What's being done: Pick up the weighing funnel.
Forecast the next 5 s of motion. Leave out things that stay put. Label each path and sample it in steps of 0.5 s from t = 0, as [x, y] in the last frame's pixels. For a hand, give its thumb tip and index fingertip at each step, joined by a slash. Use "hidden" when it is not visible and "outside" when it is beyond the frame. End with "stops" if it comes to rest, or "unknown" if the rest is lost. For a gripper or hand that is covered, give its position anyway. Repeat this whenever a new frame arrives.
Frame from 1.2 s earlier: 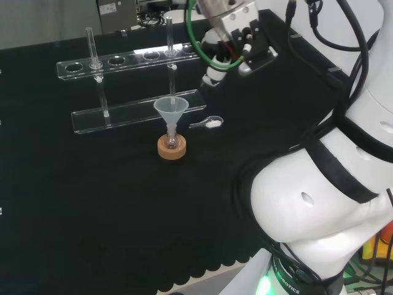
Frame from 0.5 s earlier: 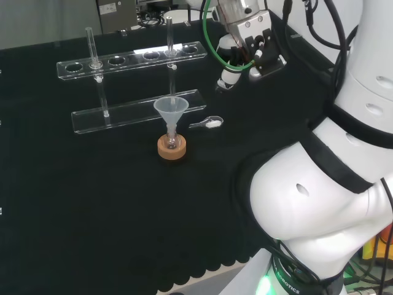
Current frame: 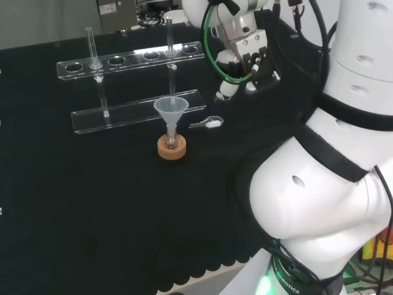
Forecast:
white and black robot hand: [217, 104]/[243, 100] [213, 113]/[240, 109] [209, 122]/[237, 119] [209, 127]/[235, 124] [210, 131]/[233, 127] [211, 133]/[234, 129] [211, 134]/[232, 131] [210, 136]/[230, 132] stops

